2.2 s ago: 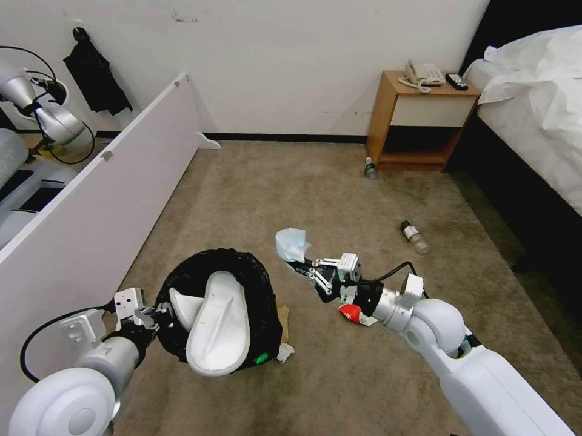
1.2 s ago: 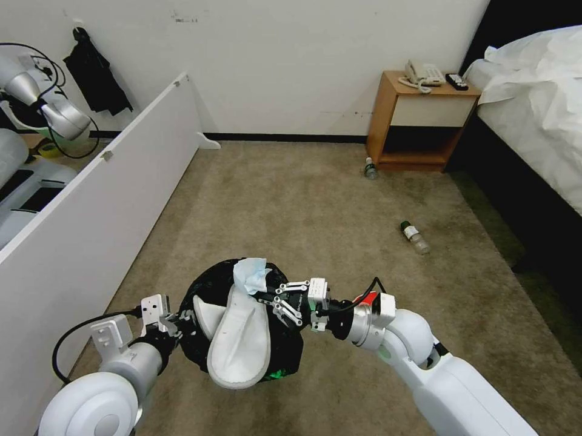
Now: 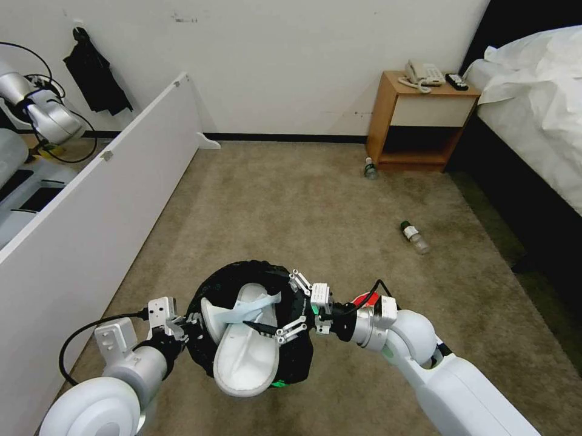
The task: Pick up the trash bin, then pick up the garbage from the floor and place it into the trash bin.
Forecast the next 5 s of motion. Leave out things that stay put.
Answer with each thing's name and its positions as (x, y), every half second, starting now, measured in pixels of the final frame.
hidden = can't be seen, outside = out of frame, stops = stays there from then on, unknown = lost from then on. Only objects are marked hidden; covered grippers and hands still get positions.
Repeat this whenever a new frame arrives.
trash bin with black liner: (250, 325) (232, 313) (211, 300) (181, 284) (161, 277) (163, 278) (165, 279) stops
light blue face mask: (248, 309) (229, 297) (207, 284) (176, 268) (154, 263) (157, 264) (159, 265) (162, 265) stops
crumpled white tissue: hidden hidden (283, 352) (283, 352) (283, 353) (283, 363) (284, 372) (284, 378) stops
brown paper bag: hidden hidden (271, 320) (271, 320) (271, 321) (271, 329) (271, 338) (271, 342) stops
white slipper: (247, 342) (230, 329) (210, 314) (181, 298) (161, 293) (164, 294) (166, 295) stops
robot's left gripper: (200, 312) (193, 307) (158, 294) (123, 285) (102, 282) (102, 282) (107, 283) (111, 283) stops
robot's right gripper: (264, 300) (270, 302) (321, 242) (364, 237) (380, 239) (379, 240) (377, 240) (371, 242) (330, 282) (291, 324) (278, 345)

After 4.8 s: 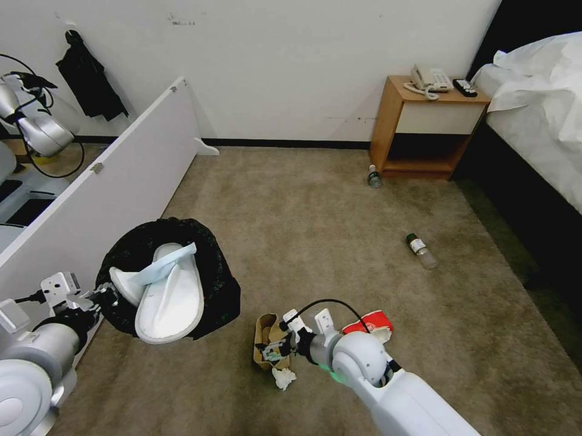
trash bin with black liner: (168, 279) (170, 279) (171, 280) (172, 280) (174, 281) (175, 282) (177, 283) (178, 284) (191, 291) (198, 296) (205, 304)
light blue face mask: (164, 264) (165, 265) (166, 265) (168, 266) (170, 267) (171, 268) (173, 269) (174, 270) (188, 276) (195, 281) (202, 288)
crumpled white tissue: (284, 378) (284, 378) (284, 378) (283, 378) (283, 378) (281, 378) (282, 376) (281, 374) (271, 332) (265, 289) (259, 268)
brown paper bag: (271, 342) (271, 342) (271, 342) (271, 342) (271, 342) (271, 342) (271, 342) (270, 341) (258, 333) (267, 346) (267, 346)
white slipper: (170, 294) (171, 295) (172, 295) (173, 296) (175, 297) (177, 298) (179, 299) (180, 300) (191, 307) (198, 311) (205, 318)
robot's left gripper: (114, 283) (116, 283) (116, 283) (119, 284) (121, 284) (122, 285) (124, 285) (124, 285) (141, 290) (145, 292) (154, 299)
robot's right gripper: (277, 333) (296, 355) (298, 369) (295, 372) (295, 374) (290, 375) (289, 377) (289, 377) (278, 333) (276, 298) (273, 277)

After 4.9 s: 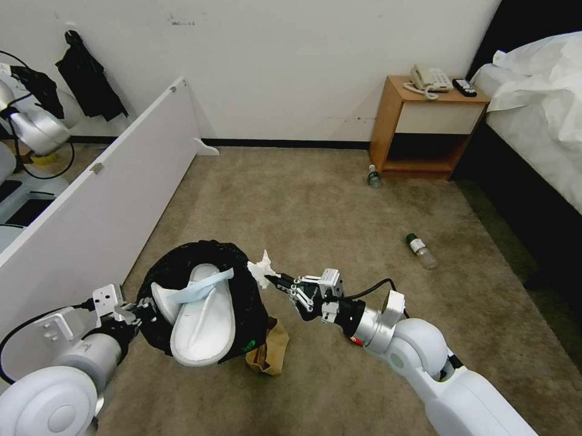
trash bin with black liner: (204, 302) (210, 309) (228, 319) (243, 331) (250, 336) (248, 331) (251, 329) (224, 311) (193, 293) (165, 279) (156, 277)
light blue face mask: (201, 287) (207, 293) (223, 304) (238, 315) (245, 320) (243, 316) (247, 314) (222, 296) (192, 277) (164, 263) (154, 261)
crumpled white tissue: (261, 270) (249, 258) (237, 268) (235, 273) (236, 277) (234, 290) (242, 294) (217, 277) (187, 261) (158, 250) (149, 248)
white slipper: (204, 317) (210, 322) (227, 336) (241, 349) (247, 354) (245, 350) (247, 350) (222, 328) (192, 308) (165, 296) (156, 294)
robot's left gripper: (152, 297) (158, 302) (175, 307) (198, 322) (199, 322) (197, 318) (200, 318) (191, 313) (145, 290) (106, 281) (100, 281)
robot's right gripper: (275, 279) (266, 268) (252, 282) (251, 284) (253, 282) (256, 286) (260, 288) (263, 280) (296, 250) (326, 267) (316, 292)

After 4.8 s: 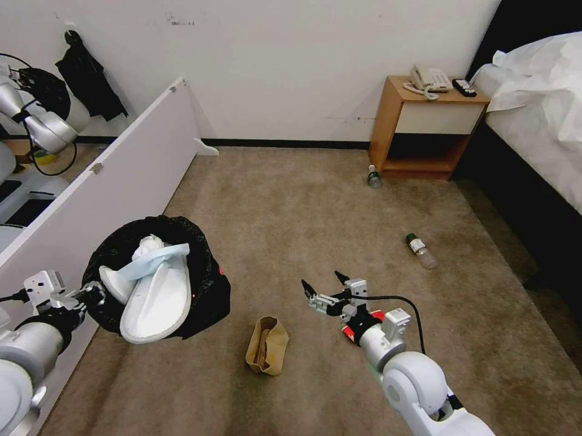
trash bin with black liner: (156, 277) (156, 277) (156, 276) (157, 276) (160, 277) (164, 278) (165, 278) (166, 278) (171, 281) (185, 289) (203, 302)
light blue face mask: (154, 261) (153, 261) (153, 261) (154, 261) (157, 261) (160, 261) (161, 262) (163, 262) (169, 265) (183, 272) (201, 285)
crumpled white tissue: (149, 248) (149, 248) (148, 247) (150, 247) (153, 248) (155, 248) (157, 248) (158, 248) (165, 251) (179, 258) (199, 271)
brown paper bag: (267, 346) (267, 346) (267, 346) (267, 346) (267, 346) (267, 346) (271, 346) (278, 344) (285, 333) (285, 290) (286, 241)
white slipper: (156, 294) (156, 294) (156, 294) (157, 294) (160, 294) (163, 295) (164, 295) (165, 296) (171, 298) (184, 305) (201, 319)
robot's left gripper: (101, 281) (99, 281) (100, 281) (102, 281) (107, 282) (109, 283) (109, 282) (112, 282) (117, 283) (133, 288) (152, 297)
robot's right gripper: (325, 281) (298, 306) (276, 324) (276, 343) (272, 348) (276, 352) (280, 356) (286, 358) (291, 348) (294, 295) (292, 253)

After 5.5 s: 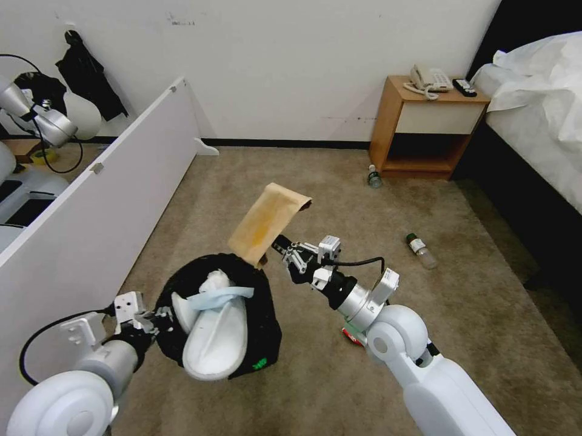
trash bin with black liner: (218, 316) (237, 325) (238, 323) (236, 321) (238, 320) (227, 316) (215, 306) (206, 301) (194, 291) (189, 287) (189, 288)
light blue face mask: (218, 298) (238, 308) (242, 313) (244, 315) (250, 314) (245, 308) (236, 300) (227, 295) (216, 286) (213, 282) (212, 282)
crumpled white tissue: (216, 282) (231, 292) hidden hidden hidden hidden hidden hidden hidden hidden hidden
brown paper bag: (267, 224) (250, 256) (250, 274) (254, 280) (248, 284) (223, 288) (210, 281) (199, 277) (186, 269) (182, 266) (181, 266)
white slipper: (216, 331) (234, 342) (237, 340) (240, 334) (247, 330) (236, 325) (229, 313) (219, 307) (208, 297) (204, 293) (203, 293)
robot's left gripper: (170, 306) (189, 310) (187, 307) (189, 307) (192, 307) (178, 299) (167, 295) (158, 295) (147, 287) (139, 283) (139, 285)
robot's right gripper: (273, 239) (256, 270) (261, 288) (263, 284) (256, 288) (260, 298) (275, 286) (292, 253) (392, 218) (465, 225) (469, 229)

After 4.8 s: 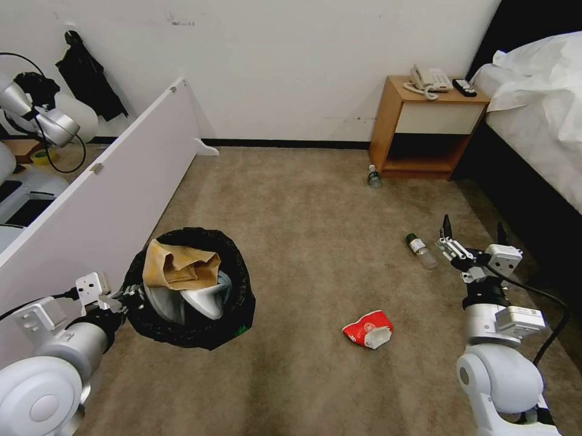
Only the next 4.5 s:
robot's right gripper: (475, 228) (465, 230) (461, 231) (460, 231) (459, 232) (444, 242) (403, 297) (386, 330) (390, 361) (392, 373)

